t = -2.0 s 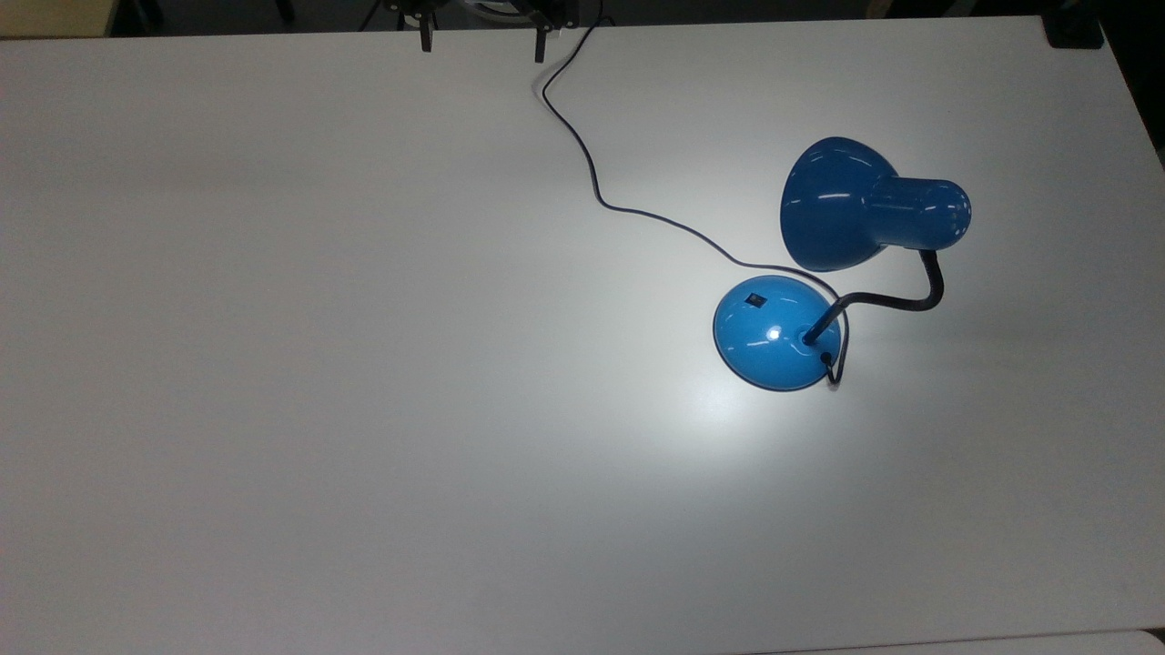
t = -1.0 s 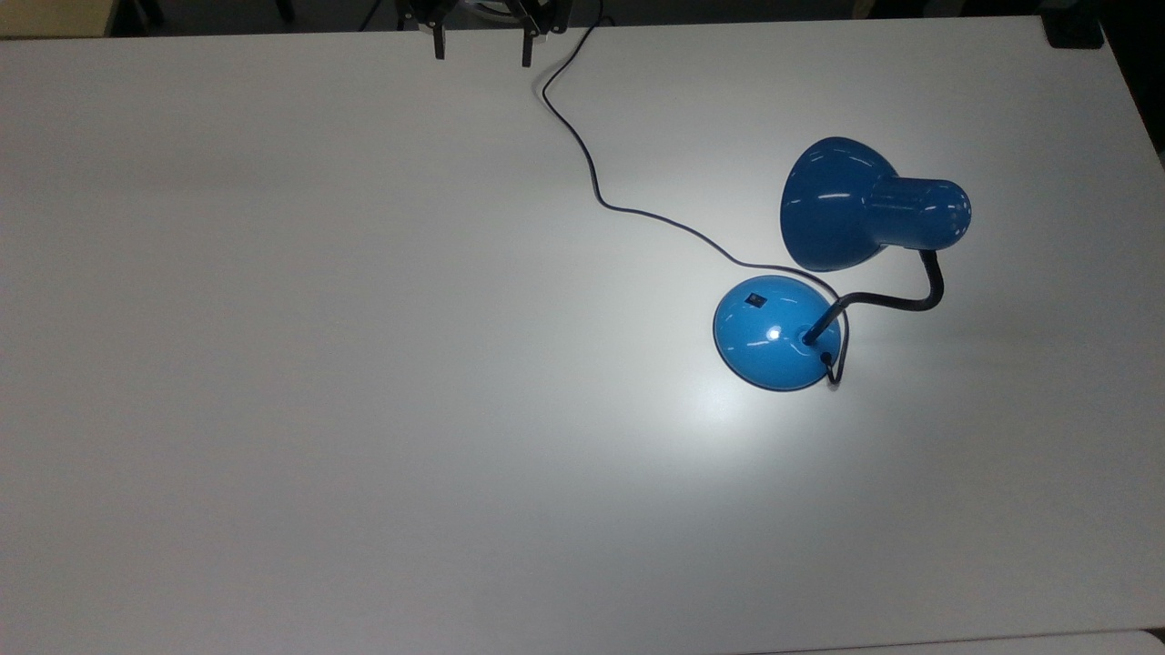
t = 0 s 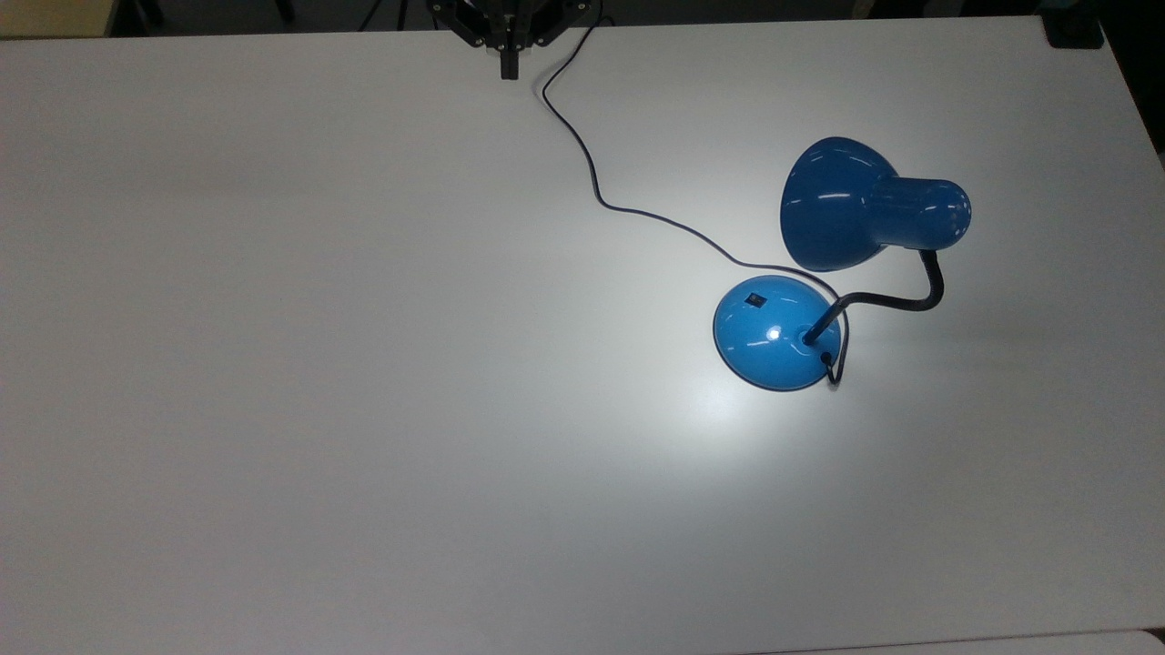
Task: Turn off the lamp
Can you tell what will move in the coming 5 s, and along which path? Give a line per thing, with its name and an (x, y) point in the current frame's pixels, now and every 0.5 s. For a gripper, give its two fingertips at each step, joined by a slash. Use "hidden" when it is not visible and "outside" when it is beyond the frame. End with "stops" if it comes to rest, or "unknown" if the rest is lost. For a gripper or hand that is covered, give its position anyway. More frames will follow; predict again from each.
gripper: (509, 70)/(510, 70) (607, 146)/(607, 146) (658, 199)/(659, 199) (704, 244)/(705, 244) (720, 270)/(720, 269) (732, 281)/(732, 281) (748, 285)/(749, 285) (752, 292)/(752, 292) (746, 296)/(747, 296) stops

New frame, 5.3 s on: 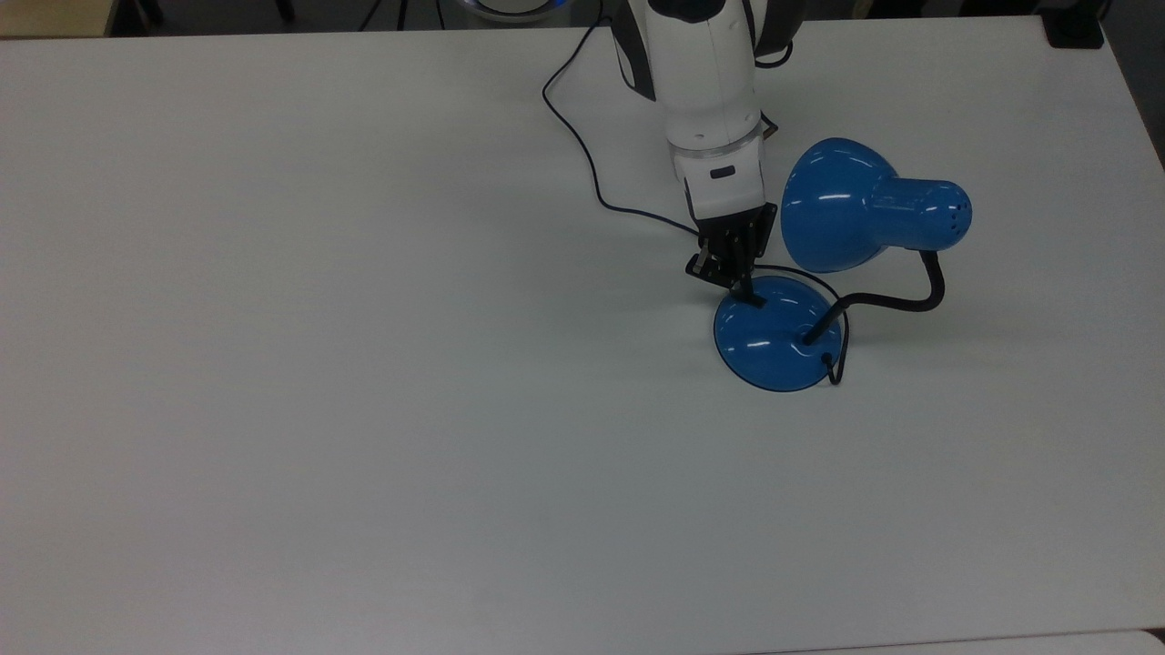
gripper: (743, 300)/(744, 300) (726, 285)/(726, 285) (679, 244)/(680, 243) (603, 205)/(603, 205) (549, 162)/(550, 162) (511, 120)/(512, 121) (501, 98)/(502, 98) (503, 97)/(504, 97) (493, 98)/(494, 98) (475, 93)/(516, 101) (446, 77)/(544, 94)

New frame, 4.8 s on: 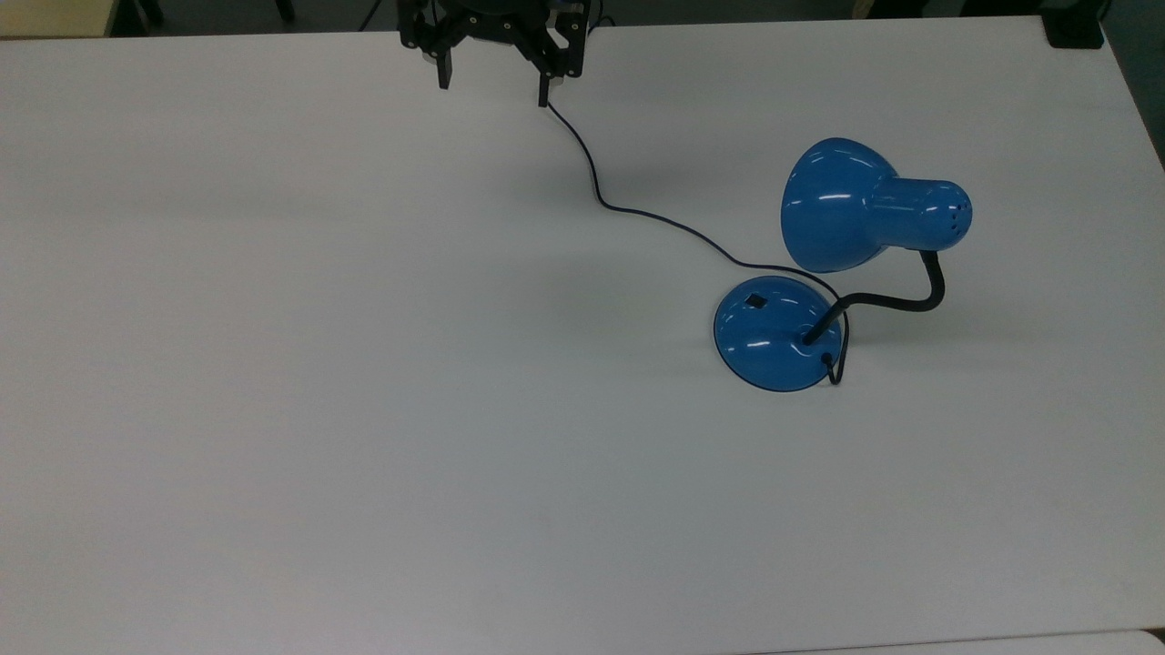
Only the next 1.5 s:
gripper: (453, 80)/(538, 97) (442, 74)/(540, 86) (438, 59)/(538, 68) (442, 57)/(542, 65)

